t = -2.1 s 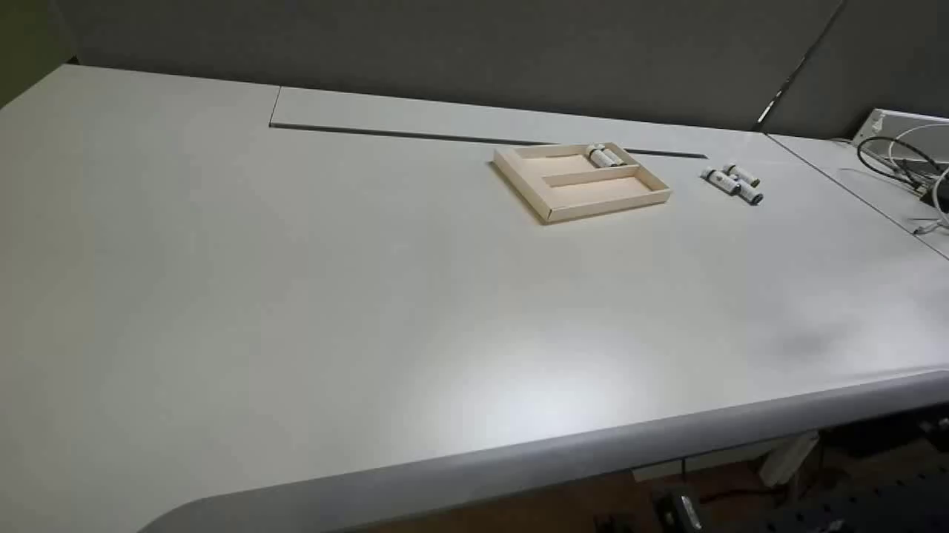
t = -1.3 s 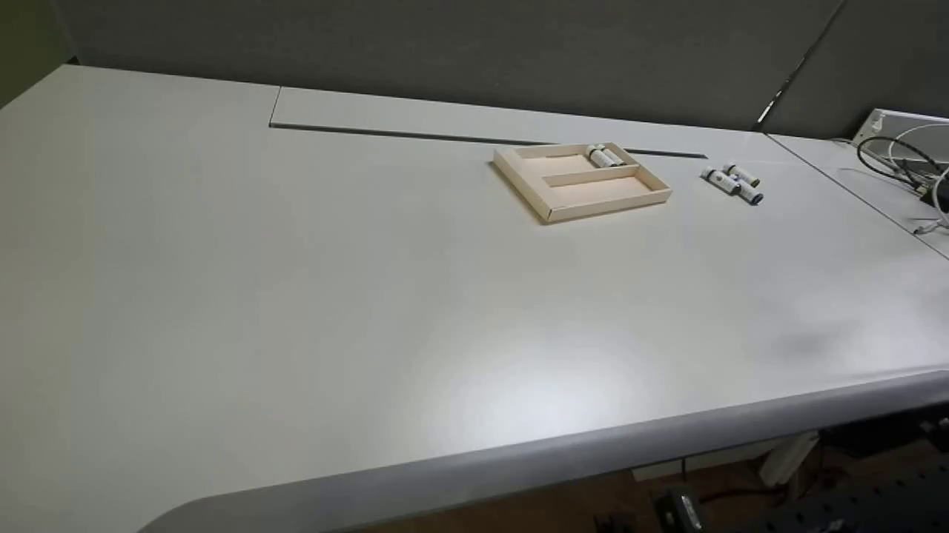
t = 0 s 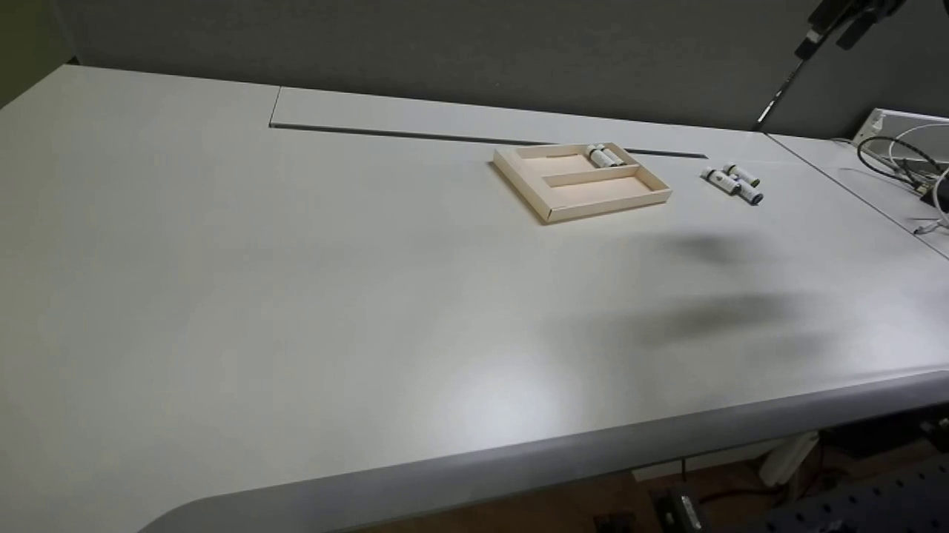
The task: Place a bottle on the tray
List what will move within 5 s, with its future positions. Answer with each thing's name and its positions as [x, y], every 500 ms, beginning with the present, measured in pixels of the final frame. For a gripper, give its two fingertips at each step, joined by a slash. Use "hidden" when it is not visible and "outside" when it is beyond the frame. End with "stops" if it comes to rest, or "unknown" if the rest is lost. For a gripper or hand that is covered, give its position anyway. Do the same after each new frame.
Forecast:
gripper: [841, 44]/[803, 55] [837, 43]/[799, 54] [833, 53]/[795, 61] [796, 101]/[764, 105] [795, 100]/[763, 104] [768, 133]/[738, 138] [736, 167]/[708, 173] [721, 171]/[705, 175] [719, 172]/[718, 173] [731, 177]/[722, 178] [738, 181]/[714, 183]

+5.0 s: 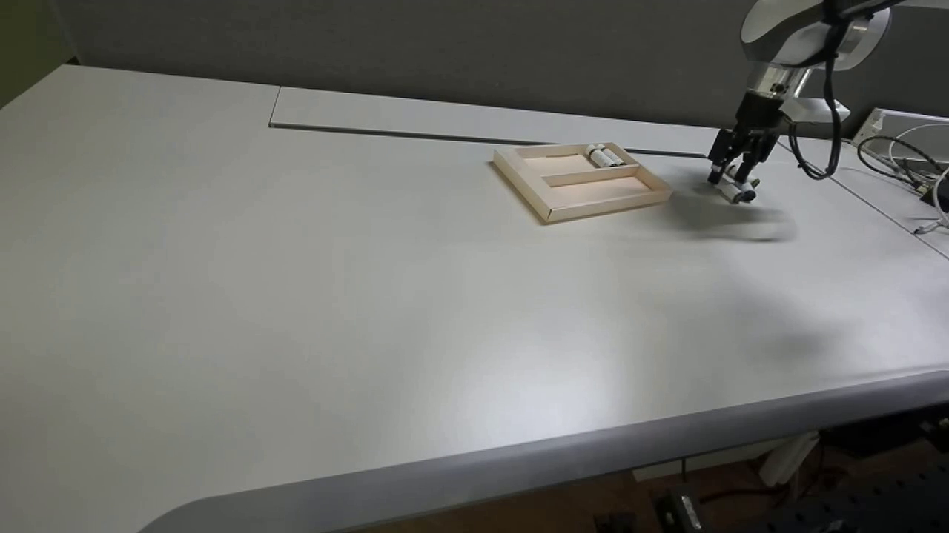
small white bottle with dark cap: [730, 190] [728, 190] [717, 175] [683, 148] [645, 133] [614, 133] [603, 158] [602, 158] [602, 155] [602, 151] [595, 155]
gripper: [738, 181]/[714, 183] [724, 187]/[711, 188] [713, 173]/[704, 174] [678, 146]/[670, 147] [635, 121]/[627, 122] [608, 130]/[599, 131] [597, 157]/[588, 157] [595, 157]/[586, 157] [598, 152]/[588, 152] [598, 148]/[588, 147] [592, 154]/[582, 153]

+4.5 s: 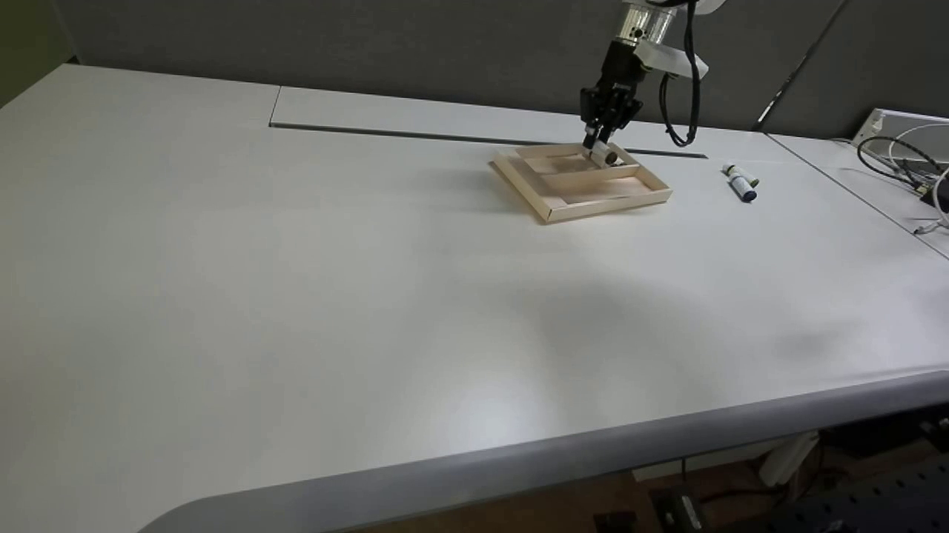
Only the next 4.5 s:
gripper: [597, 148]/[588, 147] [592, 154]/[582, 153] [594, 149]/[576, 147] [584, 129]/[567, 127] [570, 146]/[570, 146] [577, 169]/[576, 169] [587, 163]/[587, 163] [599, 154]/[599, 154] [616, 111]/[612, 110] [675, 44]/[654, 40]

